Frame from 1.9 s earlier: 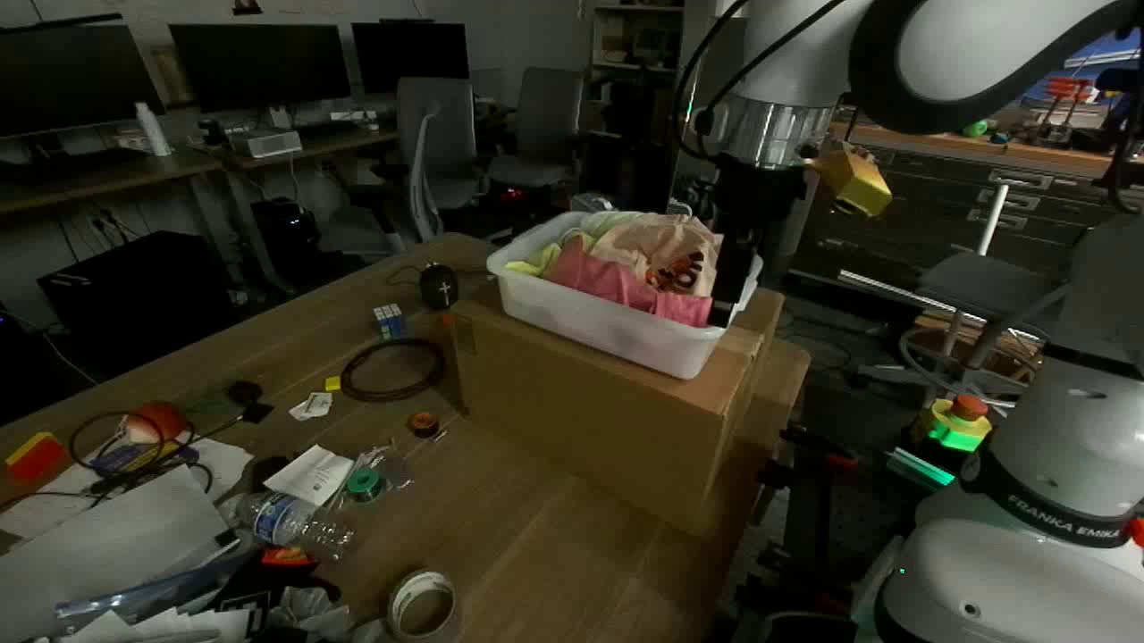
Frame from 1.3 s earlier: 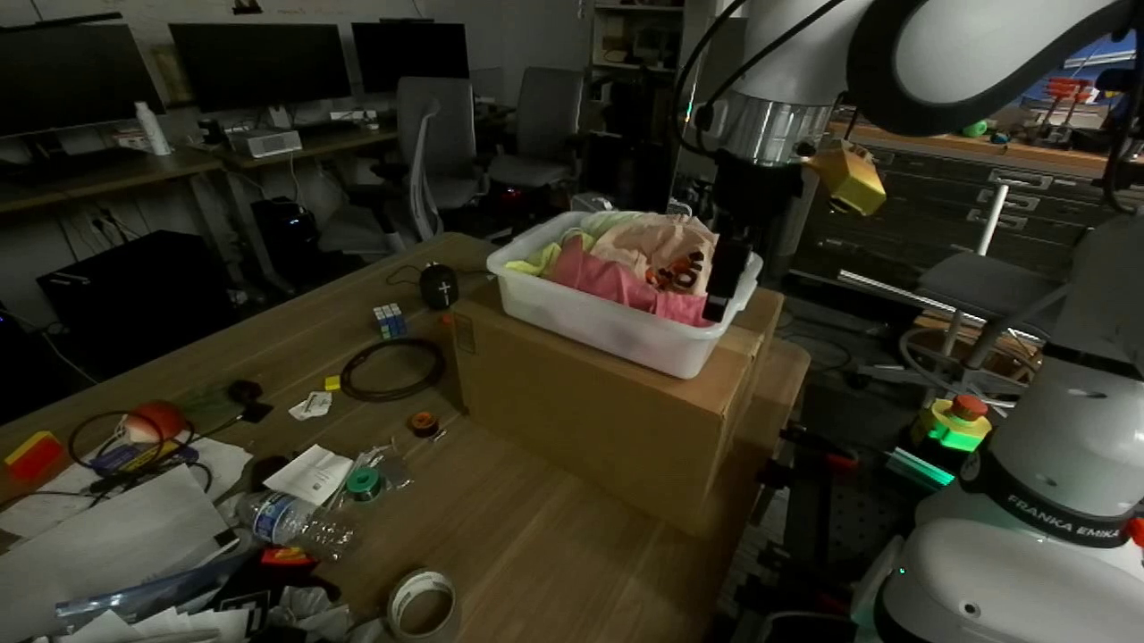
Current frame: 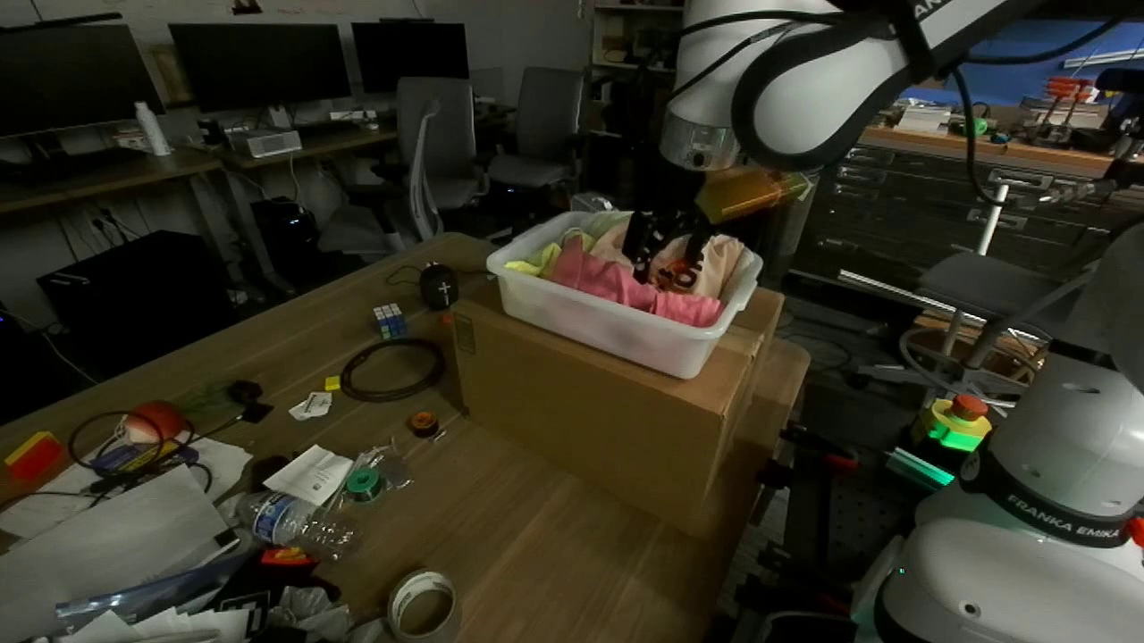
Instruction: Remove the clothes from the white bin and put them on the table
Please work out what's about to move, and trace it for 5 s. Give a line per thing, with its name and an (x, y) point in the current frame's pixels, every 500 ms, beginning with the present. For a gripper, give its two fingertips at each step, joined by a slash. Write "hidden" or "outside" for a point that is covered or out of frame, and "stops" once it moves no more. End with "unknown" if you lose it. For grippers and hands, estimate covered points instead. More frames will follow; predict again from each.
peach printed shirt: (669, 264) (669, 264) (669, 264) (669, 264) (669, 264) (669, 266) (669, 266) (667, 258) (675, 220) (702, 181) (692, 179)
gripper: (686, 262)/(640, 279) (694, 261)/(641, 267) (712, 258)/(657, 258) (719, 264)/(663, 264) (719, 273)/(663, 273) (708, 272)/(674, 273) (688, 269)/(685, 269) (684, 251)/(681, 251) (698, 156)/(695, 155) (731, 69)/(728, 68) (712, 67)/(709, 66)

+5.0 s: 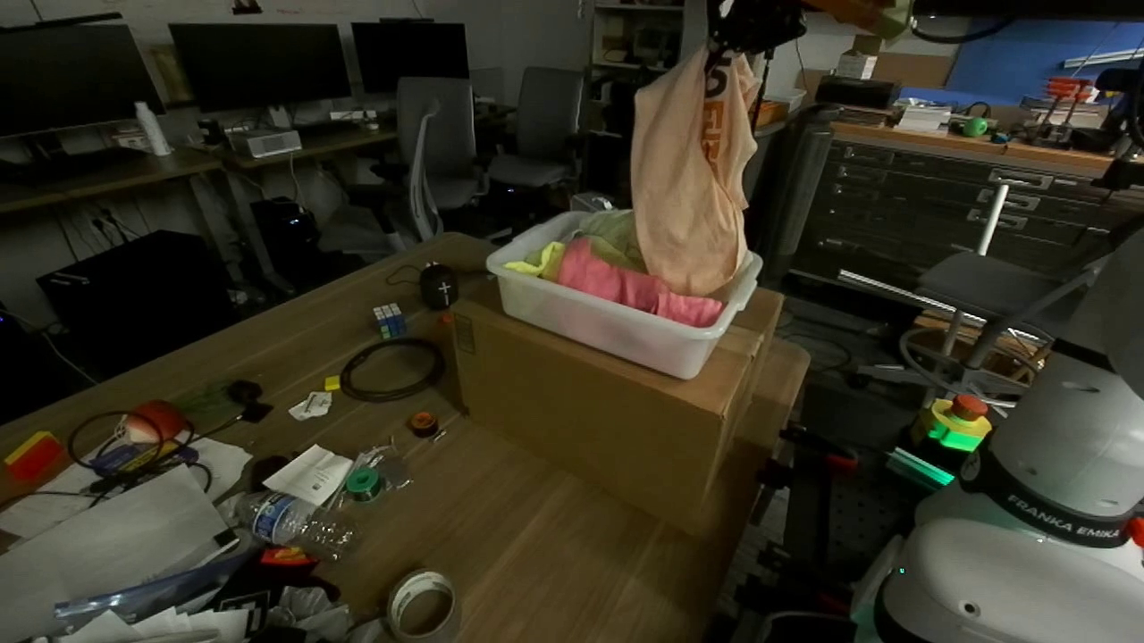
peach printed shirt: (692, 179) (663, 195) (646, 257) (629, 322) (610, 373) (515, 361) (463, 506) (452, 550) stops
gripper: (712, 67)/(709, 66) (669, 102)/(666, 101) (636, 143)/(633, 142) (604, 179)/(602, 180) (596, 219)/(597, 221) (495, 200)/(495, 202) (452, 145)/(443, 159) (528, 143)/(504, 187) (609, 152)/(575, 189) (646, 186)/(609, 208) (650, 234)/(616, 247)

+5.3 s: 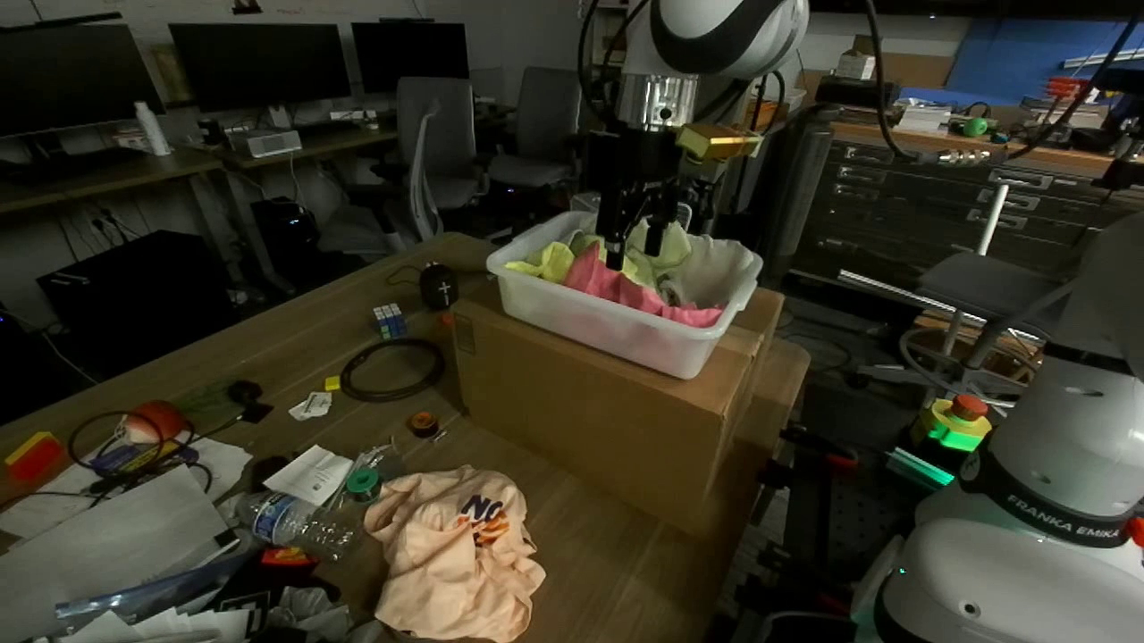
pink garment: (633, 296) (633, 296) (633, 296) (633, 297) (633, 298) (633, 298) (631, 291) (629, 272) (632, 235) (651, 172) (670, 127)
gripper: (650, 254)/(616, 267) (654, 277)/(620, 292) (656, 287)/(622, 303) (650, 293)/(617, 310) (647, 304)/(624, 319) (634, 311)/(630, 314) (629, 284)/(627, 285) (628, 231)/(627, 232) (631, 167)/(629, 167) (652, 74)/(650, 73) outside

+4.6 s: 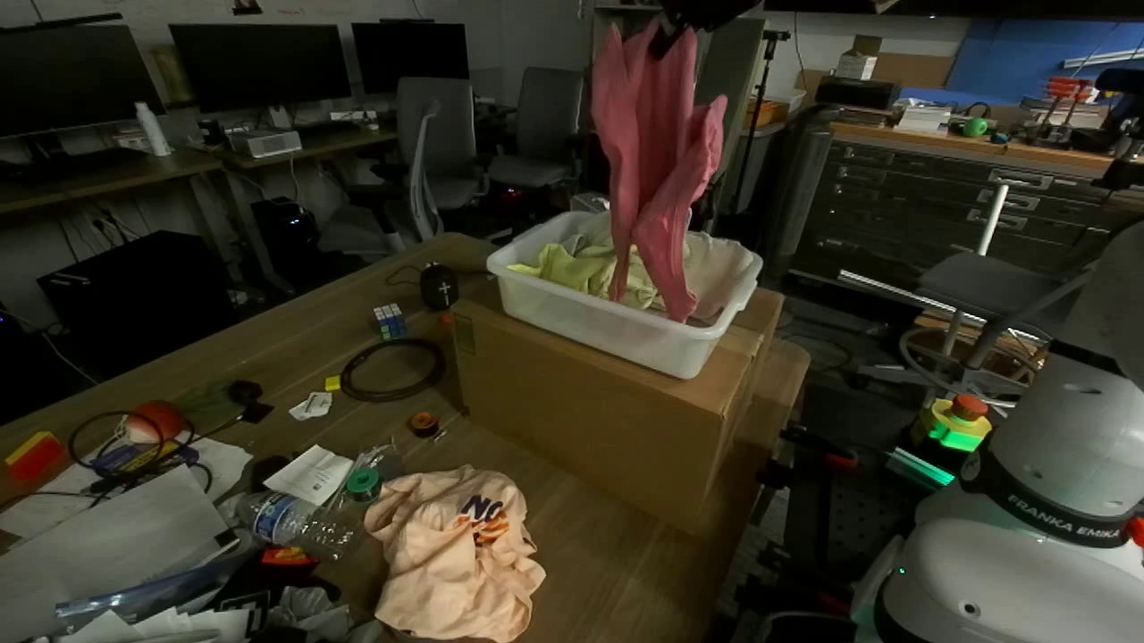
pink garment: (656, 157) (670, 125) (638, 177) (560, 212) (482, 247) (486, 376) (502, 520) stops
gripper: (659, 52)/(656, 52) outside (622, 46)/(621, 46) (553, 92)/(553, 93) (479, 106)/(478, 106) (469, 96)/(454, 113) (546, 106)/(513, 154) (626, 145)/(590, 186) (631, 187)/(601, 217) (621, 232)/(598, 258) (623, 265)/(601, 291)

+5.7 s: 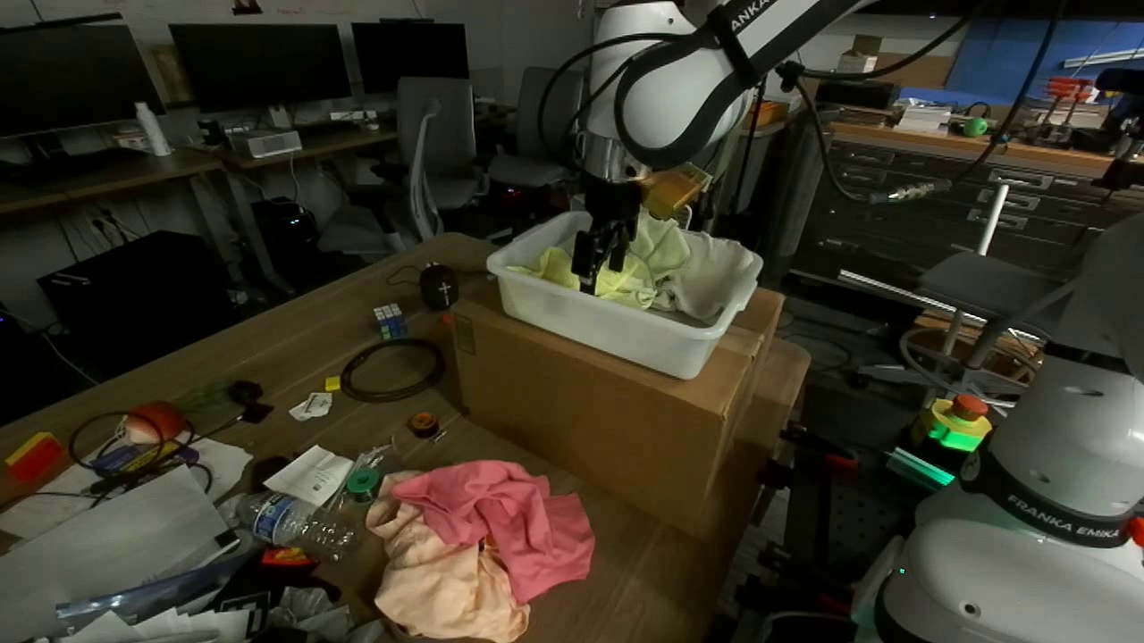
yellow cloth: (583, 275) (583, 277) (581, 280) (581, 282) (582, 281) (577, 268) (567, 246) (570, 196) (540, 189) (513, 209) (484, 261)
pale green cloth: (635, 246) (635, 251) (635, 255) (635, 260) (635, 261) (637, 254) (640, 243) (635, 216) (597, 217) (577, 229) (547, 313)
gripper: (614, 269)/(588, 293) (608, 258)/(575, 282) (615, 268)/(576, 291) (619, 281)/(583, 302) (609, 291)/(595, 298) (604, 277)/(599, 280) (610, 221)/(604, 222) (618, 171)/(612, 170) (597, 156)/(591, 155) (566, 169)/(561, 168) (545, 202)/(543, 201)

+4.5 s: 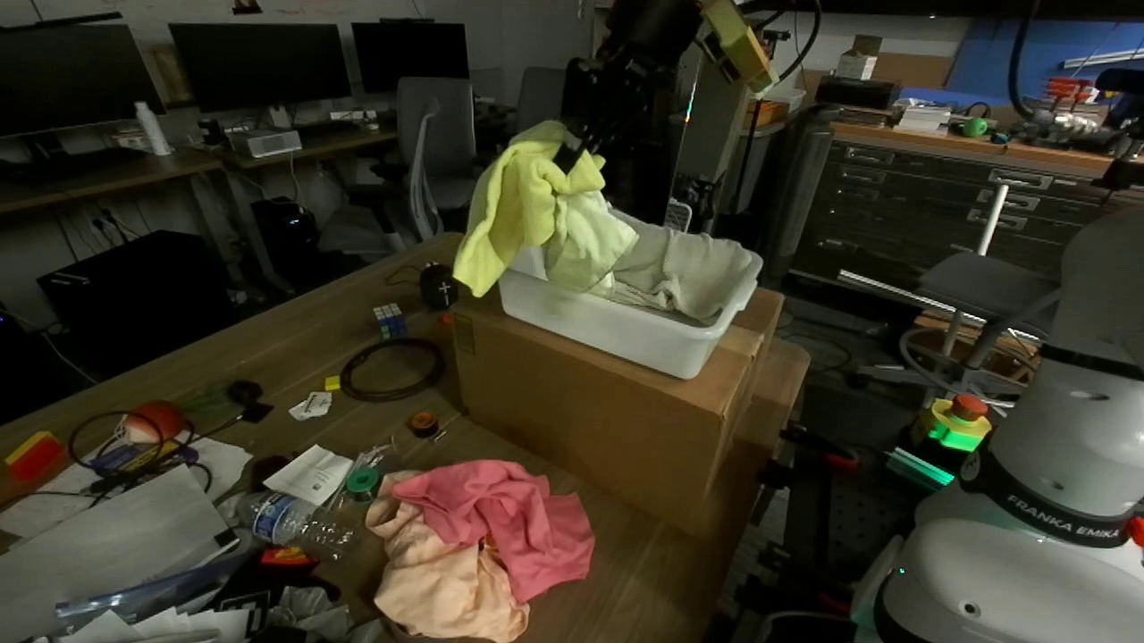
yellow cloth: (515, 205) (484, 255) (481, 336) (443, 417) (406, 498) (381, 552) stops
pale green cloth: (579, 223) (548, 309) (533, 368) (504, 411) (475, 454) (456, 482) stops
gripper: (568, 168)/(563, 167) (546, 199)/(543, 198) (535, 244)/(536, 245) (447, 233)/(444, 235) (465, 193)/(444, 212) (556, 191)/(518, 222) (610, 209)/(571, 235) (628, 237)/(589, 262) (624, 245)/(584, 269) stops

